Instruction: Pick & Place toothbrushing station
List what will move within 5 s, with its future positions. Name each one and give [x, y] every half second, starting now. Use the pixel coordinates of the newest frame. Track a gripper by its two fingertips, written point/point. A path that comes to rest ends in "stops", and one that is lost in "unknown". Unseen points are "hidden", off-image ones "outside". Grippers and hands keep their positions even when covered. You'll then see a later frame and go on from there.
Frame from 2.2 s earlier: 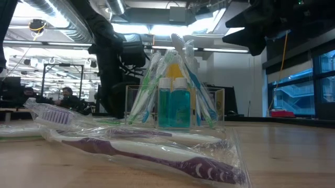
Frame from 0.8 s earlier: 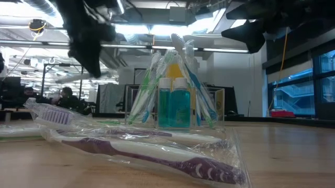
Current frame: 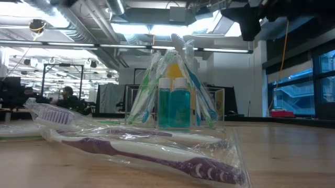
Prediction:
wrapped blue toothbrush: hidden hidden [172, 2] [172, 2] [172, 3] [172, 4] [173, 5] [180, 6] [213, 7] [210, 25] [202, 48]
robot's right gripper: outside/[221, 14] outside outside outside outside outside outside outside outside [201, 14]/[202, 15] [195, 35]/[196, 36]

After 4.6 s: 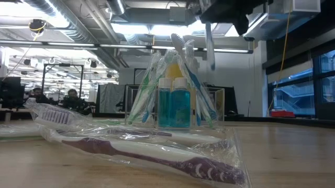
wrapped blue toothbrush: [208, 29] [200, 53] [198, 84] [199, 85] [200, 85] stops
robot's left gripper: outside outside outside outside outside outside outside outside outside outside [116, 30]/[105, 21]
robot's right gripper: [201, 19]/[202, 20] [194, 41]/[195, 42] [191, 66]/[191, 66] [189, 74]/[191, 76] [186, 70]/[194, 80] [192, 68]/[198, 76] [200, 59]/[203, 66] [214, 41]/[215, 47] [219, 37]/[218, 40] stops

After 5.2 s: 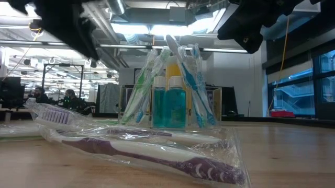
wrapped green toothbrush: [102, 123] [102, 123] [102, 123] [102, 123] [103, 122] [104, 122] [99, 119] [90, 92] [86, 36] hidden hidden
robot's left gripper: [101, 59]/[94, 56] [94, 82]/[93, 81] [96, 99]/[95, 97] [96, 109]/[95, 107] [95, 123]/[95, 124] [92, 130]/[92, 131] [90, 130]/[90, 131] [82, 106]/[82, 106] [86, 47]/[86, 47] outside outside
robot's right gripper: [219, 35]/[219, 38] [219, 35]/[219, 38] [219, 35]/[219, 38] [219, 35]/[219, 39] [219, 36]/[219, 38] [219, 35]/[218, 38] [219, 35]/[218, 37] [218, 35]/[218, 37] [215, 25]/[214, 30] outside outside

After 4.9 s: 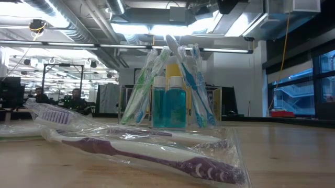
wrapped green toothbrush: hidden hidden hidden hidden hidden hidden hidden hidden hidden [200, 12] [200, 32]
robot's right gripper: outside outside outside outside outside outside outside outside outside outside [203, 14]/[203, 15]

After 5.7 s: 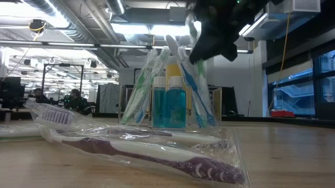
wrapped green toothbrush: [199, 60] [197, 72] [195, 81] stops
robot's left gripper: outside [125, 4]/outside [125, 5]/outside [125, 5]/outside [125, 5]/outside [115, 7]/outside [78, 17]/outside [52, 61]/[18, 48] [91, 26]/[69, 8] [140, 78]/[129, 78] [130, 122]/[116, 126]
robot's right gripper: [191, 60]/[192, 61] [189, 81]/[190, 81] [190, 78]/[197, 87] [195, 81]/[199, 88] [205, 56]/[207, 63] [220, 18]/[221, 26] [227, 6]/[226, 16] [227, 2]/[226, 12] outside outside outside

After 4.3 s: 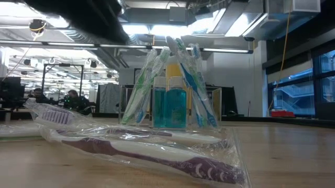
wrapped purple toothbrush: [131, 131] [131, 131] [132, 130] [135, 130] [145, 87] [162, 41] [199, 24] [236, 8] [249, 4] [251, 2] hidden
wrapped purple toothbrush: [147, 155] [147, 155] [143, 154] [138, 154] [120, 149] [104, 144] stops
robot's left gripper: [127, 40]/[106, 27] [134, 109]/[121, 110] [118, 130]/[102, 135] [117, 154]/[109, 160] [95, 128]/[94, 129] [137, 37]/[137, 35] outside outside outside outside outside
robot's right gripper: outside outside outside outside outside outside outside outside outside outside [230, 6]/outside

